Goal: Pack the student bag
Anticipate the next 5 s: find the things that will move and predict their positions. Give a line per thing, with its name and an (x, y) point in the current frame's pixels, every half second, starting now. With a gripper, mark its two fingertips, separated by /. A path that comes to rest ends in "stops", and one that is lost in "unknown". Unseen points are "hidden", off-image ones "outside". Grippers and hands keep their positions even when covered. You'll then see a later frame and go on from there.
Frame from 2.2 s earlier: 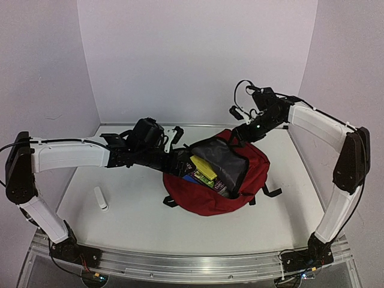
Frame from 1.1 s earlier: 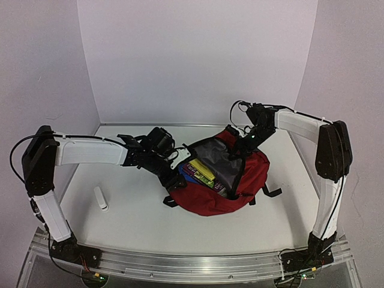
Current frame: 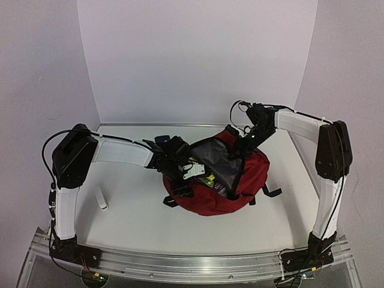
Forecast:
blue notebook: (198, 181) (201, 182) (204, 185) hidden hidden hidden hidden hidden hidden hidden (204, 187)
robot's left gripper: (192, 180)/(193, 197) (194, 187)/(195, 193) (197, 193)/(197, 193) (199, 193)/(199, 194) (195, 191)/(195, 194) (194, 189)/(194, 196) (165, 167)/(184, 188) (138, 171)/(163, 171) (126, 176)/(147, 163) (127, 177)/(146, 164) (138, 180)/(156, 170)
robot's right gripper: (229, 159)/(229, 159) (229, 159)/(229, 159) (220, 161)/(220, 161) (199, 176)/(205, 177) (199, 167)/(204, 168) (202, 183)/(206, 182) (201, 182)/(205, 181) (199, 173)/(208, 169) (171, 186)/(179, 170) (180, 184)/(183, 178) (196, 170)/(196, 170)

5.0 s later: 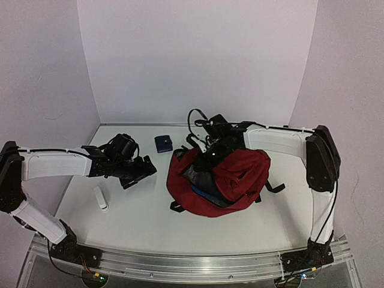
red backpack: (218, 177) (218, 176) (218, 176) (218, 176) (218, 177) (218, 177) (218, 177) (218, 174) (218, 170) (214, 170) (209, 171)
robot's left gripper: (137, 181)/(155, 170) (162, 173)/(180, 166) (167, 174)/(190, 169) (159, 180)/(172, 177) (161, 170)/(165, 169) (154, 171)/(173, 166) (168, 181)/(187, 177) (167, 188)/(179, 186) (171, 185)/(171, 184) (151, 163)/(151, 163) (150, 161)/(164, 161)
robot's right gripper: (195, 170)/(195, 170) (207, 159)/(207, 159) (215, 154)/(215, 154) (215, 154)/(215, 154) (196, 172)/(199, 173) (179, 181)/(190, 182) (194, 177)/(201, 173) (201, 193)/(207, 190) (198, 189)/(206, 184) (186, 178)/(197, 171) (217, 150)/(230, 140)

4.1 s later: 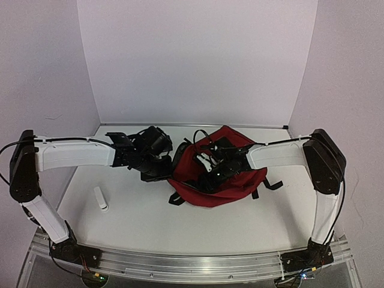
red backpack: (218, 170) (213, 170) (208, 171) (203, 172) (203, 172) (203, 172) (203, 172) (205, 170) (210, 168) stops
robot's left gripper: (168, 175)/(169, 175) (146, 166)/(150, 165) (164, 161)/(178, 164) (220, 185)/(227, 190) (223, 189)/(230, 194) (222, 191)/(227, 196) (222, 194)/(222, 194) (217, 185)/(217, 185) (207, 189)/(207, 189) (215, 183)/(215, 183) (214, 181)/(214, 181)
robot's right gripper: (198, 187)/(206, 183) (186, 170)/(200, 162) (230, 160)/(243, 153) (247, 171)/(260, 167) (242, 176)/(252, 175) (240, 175)/(249, 176) (242, 177)/(248, 178) (245, 176)/(245, 176) (253, 163)/(253, 163) (251, 150)/(260, 150) (234, 178)/(238, 168)

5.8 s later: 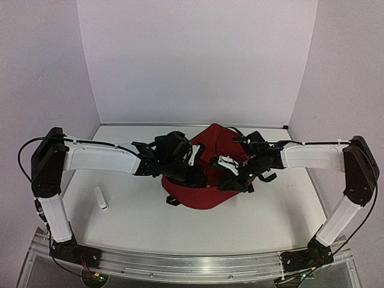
red backpack: (212, 167) (215, 167) (216, 168) (218, 168) (221, 169) (223, 170) (226, 172) (228, 171) (230, 174) stops
robot's left gripper: (206, 181)/(206, 181) (187, 174)/(187, 174) (194, 178)/(194, 178) (191, 177)/(191, 177) (183, 172)/(183, 172) (195, 180)/(195, 180) (195, 179)/(195, 179) (193, 174)/(193, 174) (188, 171)/(188, 171) stops
robot's right gripper: (219, 189)/(220, 186) (237, 180)/(238, 176) (213, 183)/(215, 170) (203, 189)/(203, 189) (227, 185)/(227, 184) (221, 182)/(225, 166) (204, 191)/(206, 184) (214, 188)/(214, 188) (233, 207)/(233, 190) (201, 195)/(204, 184) (207, 191)/(207, 191)

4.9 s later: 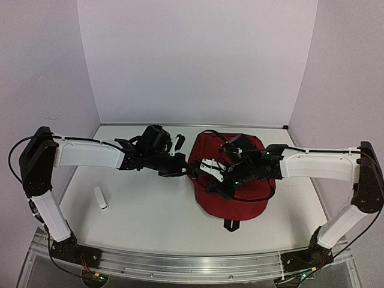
red backpack: (232, 175) (234, 178) (231, 179) (229, 179) (224, 182) (219, 184) (211, 186) (205, 188) (209, 188) (209, 191) (206, 192)
robot's left gripper: (190, 171)/(191, 171) (189, 168)/(189, 168) (191, 162)/(191, 162) (168, 159)/(186, 155) (193, 203)/(210, 202) (186, 187)/(187, 187) (168, 148)/(182, 145) (148, 185)/(167, 181) (158, 201)/(171, 198) (179, 160)/(185, 158) (170, 153)/(183, 149)
robot's right gripper: (206, 191)/(206, 190) (219, 201)/(219, 201) (212, 199)/(212, 197) (218, 137)/(232, 125) (223, 139)/(237, 132) (236, 161)/(247, 153) (233, 174)/(242, 160) (211, 152)/(222, 142) (220, 164)/(229, 157) (239, 192)/(247, 183) (226, 171)/(236, 160)

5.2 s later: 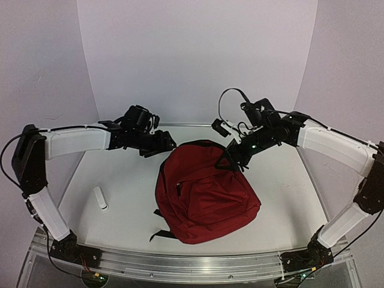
red backpack: (205, 192) (205, 192) (205, 192) (205, 192) (205, 192) (205, 191) (205, 191) (205, 191) (205, 191) (209, 189) (220, 185)
robot's left gripper: (161, 151)/(176, 147) (151, 190)/(165, 183) (153, 187)/(166, 180) (154, 188)/(163, 184) (159, 185)/(159, 185) (159, 182)/(160, 182) (154, 165)/(167, 163) (189, 169)/(201, 171) (192, 176)/(193, 176) (199, 175)/(200, 175) (217, 178)/(221, 178)
robot's right gripper: (215, 166)/(224, 154) (173, 197)/(180, 185) (176, 197)/(182, 189) (183, 188)/(183, 188) (198, 175)/(198, 175) (217, 169)/(217, 169) (216, 168)/(216, 168) (213, 162)/(213, 162) (234, 162)/(234, 162) (232, 147)/(232, 147) (220, 136)/(221, 136)

